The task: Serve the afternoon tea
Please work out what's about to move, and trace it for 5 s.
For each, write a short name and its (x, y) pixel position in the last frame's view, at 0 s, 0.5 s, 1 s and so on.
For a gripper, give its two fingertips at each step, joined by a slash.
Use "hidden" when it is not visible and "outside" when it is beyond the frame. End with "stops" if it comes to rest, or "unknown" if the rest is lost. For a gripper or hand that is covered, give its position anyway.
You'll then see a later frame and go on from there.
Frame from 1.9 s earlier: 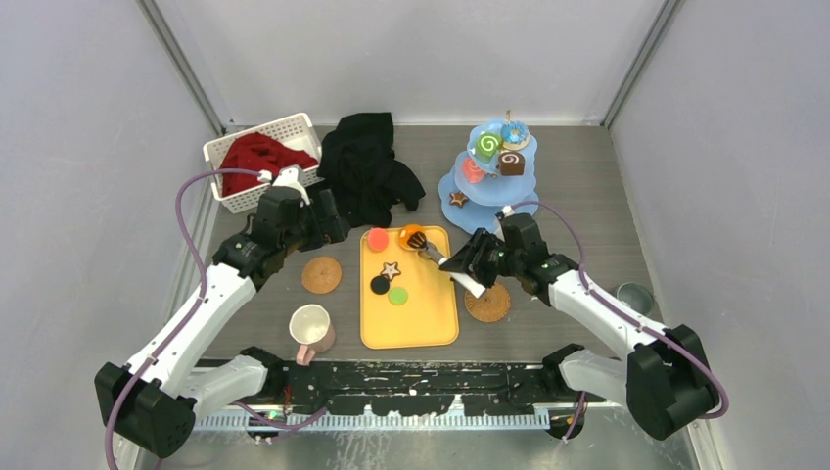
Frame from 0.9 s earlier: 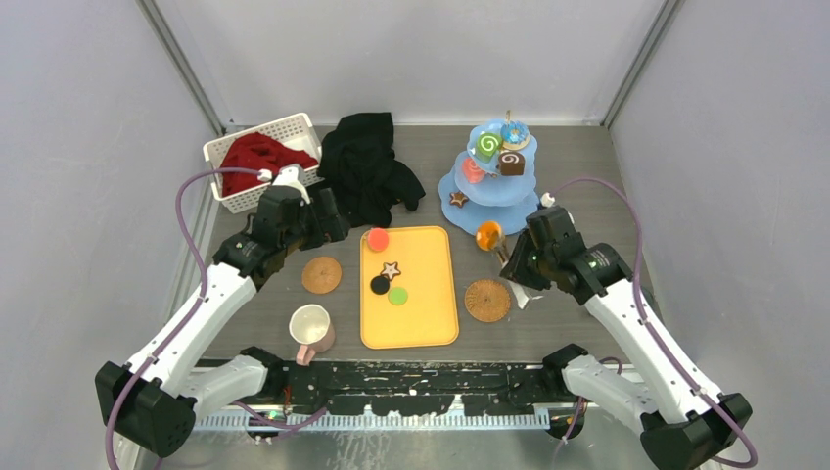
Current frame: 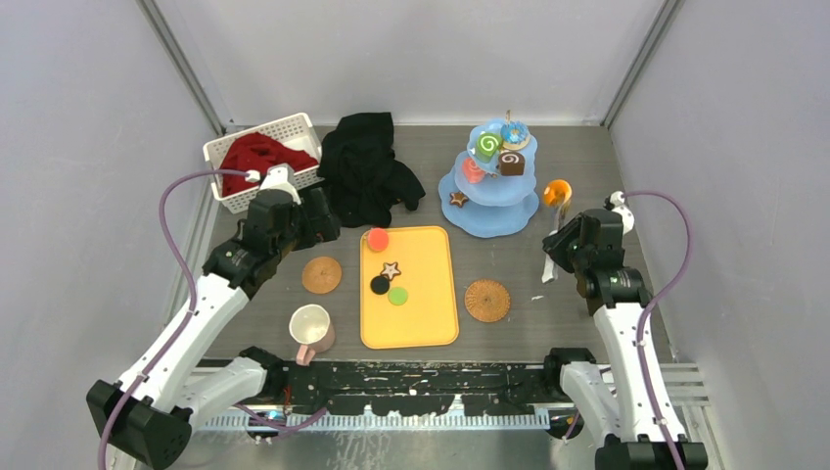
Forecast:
metal tongs with white handle: (555, 239) (542, 235) (531, 234) (523, 233) (525, 230) (528, 232) (523, 251) (495, 276) (444, 287) (419, 259) (414, 247)
orange pastry: (558, 193) (539, 187) hidden hidden hidden hidden hidden hidden hidden hidden hidden
robot's right gripper: (547, 240)/(554, 247) (538, 236)/(544, 242) (520, 233)/(525, 238) (515, 229)/(519, 234) (514, 225)/(519, 231) (516, 225)/(523, 233) (520, 244)/(527, 251) (491, 284)/(497, 287) (439, 308)/(446, 307) (414, 259)/(421, 258) (418, 272)/(425, 271)

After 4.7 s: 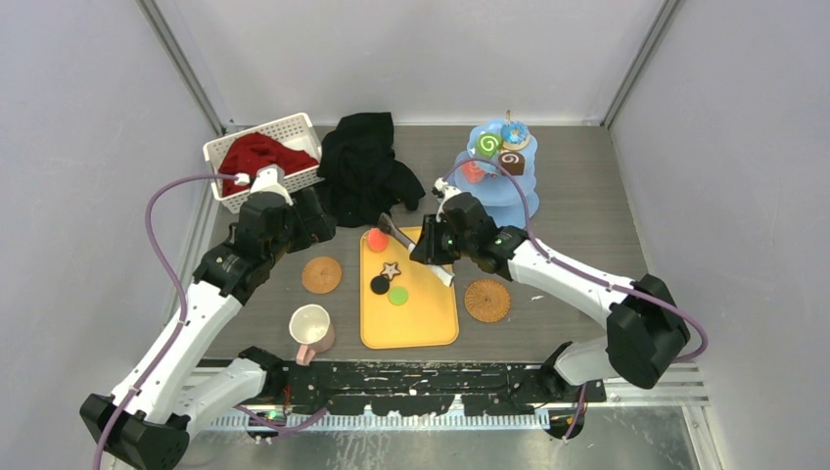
robot's left gripper: (296, 230)/(333, 219) (295, 230)/(333, 219) (295, 230)/(332, 219) (288, 232)/(326, 221) (286, 234)/(324, 222) (291, 234)/(329, 223) (291, 234)/(329, 223) (285, 236)/(323, 225) stops
robot's right gripper: (411, 256)/(418, 256) (424, 282)/(431, 281) (424, 269)/(431, 268) (398, 249)/(405, 248) (401, 258)/(408, 257) (426, 268)/(433, 266) (434, 264)/(443, 260) (419, 259)/(430, 253) (413, 265)/(424, 258) (416, 265)/(425, 259) (421, 263)/(427, 259)

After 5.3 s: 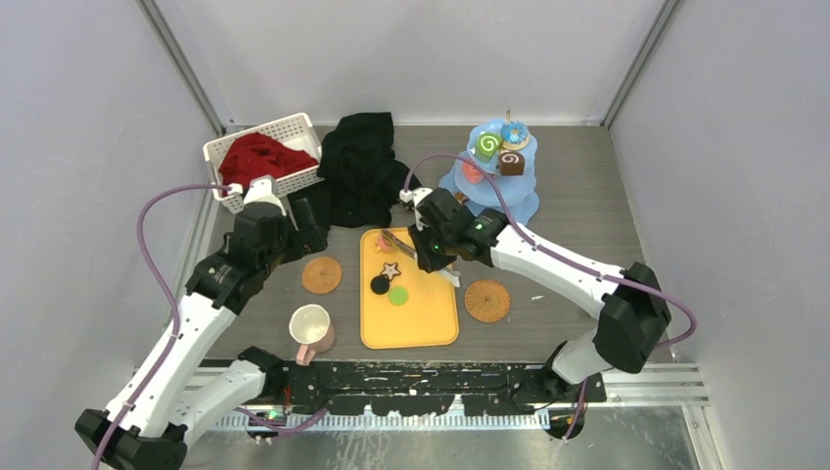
metal tongs with white handle: (420, 257) (465, 257) (485, 262) (493, 256) (495, 260) (498, 265) (503, 271) (511, 266) (498, 270) (447, 313) (429, 301)
pink cupcake: (385, 241) (423, 217) (457, 220) (473, 213) (474, 217) (480, 221) (485, 224) stops
robot's left gripper: (286, 242)/(324, 230) (294, 236)/(332, 228) (296, 235)/(334, 227) (300, 234)/(338, 226) (300, 234)/(338, 227) (300, 234)/(338, 227) (300, 234)/(338, 227) (300, 234)/(338, 227) (298, 233)/(336, 226) (293, 234)/(331, 226) (290, 236)/(329, 228)
robot's right gripper: (421, 265)/(426, 262) (461, 265)/(467, 264) (482, 269)/(487, 272) (486, 255)/(490, 259) (487, 261)/(490, 265) (491, 269)/(495, 272) (495, 274)/(501, 279) (504, 268)/(510, 273) (492, 274)/(497, 275) (444, 323)/(450, 320) (428, 305)/(434, 302)

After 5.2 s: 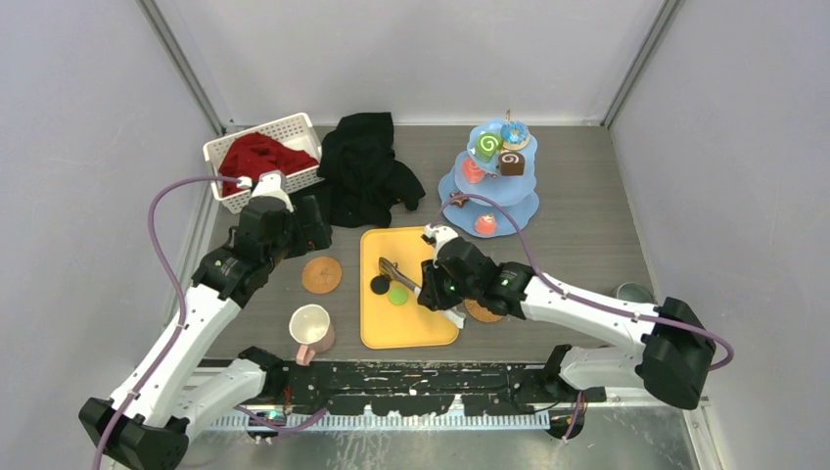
metal tongs with white handle: (421, 292) (434, 292) (452, 299) (453, 319) (445, 321) (439, 319) (438, 326) (437, 333) (436, 337) (436, 334) (433, 329)
star cookie with white icing: (390, 270) (403, 269) (421, 265) stops
robot's right gripper: (420, 300)/(426, 297) (436, 301)/(442, 299) (448, 303)/(455, 299) (452, 331)/(460, 324) (443, 329)/(455, 319) (435, 328)/(448, 315) (426, 328)/(444, 311) (433, 348)/(456, 326) (433, 355)/(453, 335) (437, 345)/(448, 334) (430, 338)/(442, 327)

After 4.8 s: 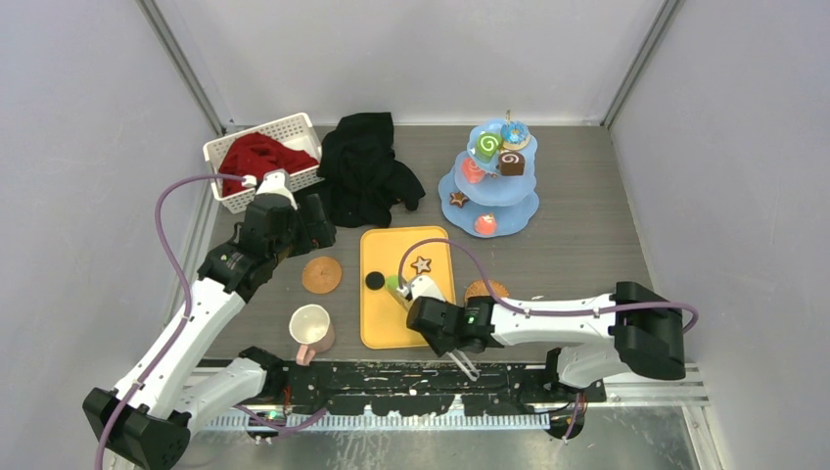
metal tongs with white handle: (436, 332) (429, 324) (427, 320) (427, 316) (437, 303) (469, 284) (495, 269) (517, 257) (517, 248) (516, 243) (514, 239)
green macaron: (396, 283) (394, 282) (393, 280) (393, 279) (405, 264) (448, 240) (484, 223) (514, 217) stops
robot's right gripper: (435, 341)/(446, 331) (430, 336)/(442, 325) (428, 332)/(441, 321) (426, 327)/(438, 316) (436, 310)/(449, 302) (465, 288)/(480, 284) (489, 270)/(504, 268) (511, 261)/(526, 263) (511, 252)/(526, 254) (511, 247)/(525, 250) (509, 245)/(525, 247)

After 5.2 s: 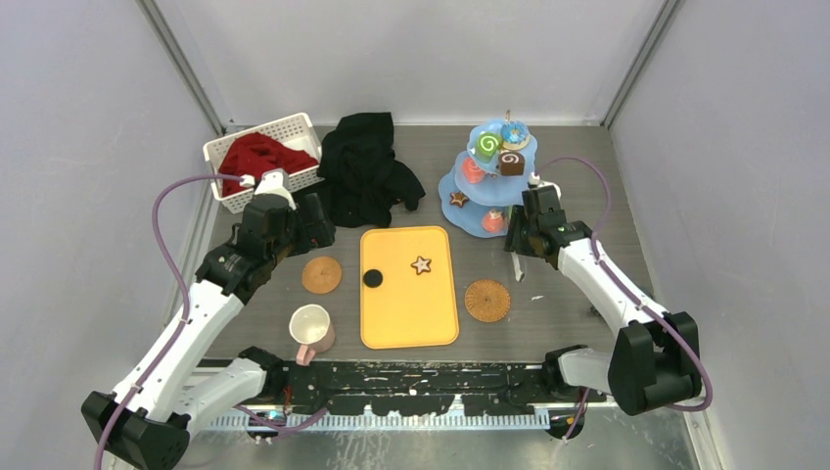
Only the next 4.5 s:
metal tongs with white handle: (514, 238) (521, 236) (530, 249) (493, 275) (465, 291) (457, 295) (456, 294) (456, 294) (455, 291) (453, 286)
robot's right gripper: (509, 244)/(526, 247) (515, 244)/(530, 247) (524, 253)/(536, 256) (487, 282)/(496, 280) (471, 287)/(479, 284) (455, 299)/(462, 296) (458, 290)/(466, 287) (455, 301)/(468, 293) (450, 300)/(465, 291) (449, 294)/(460, 287)

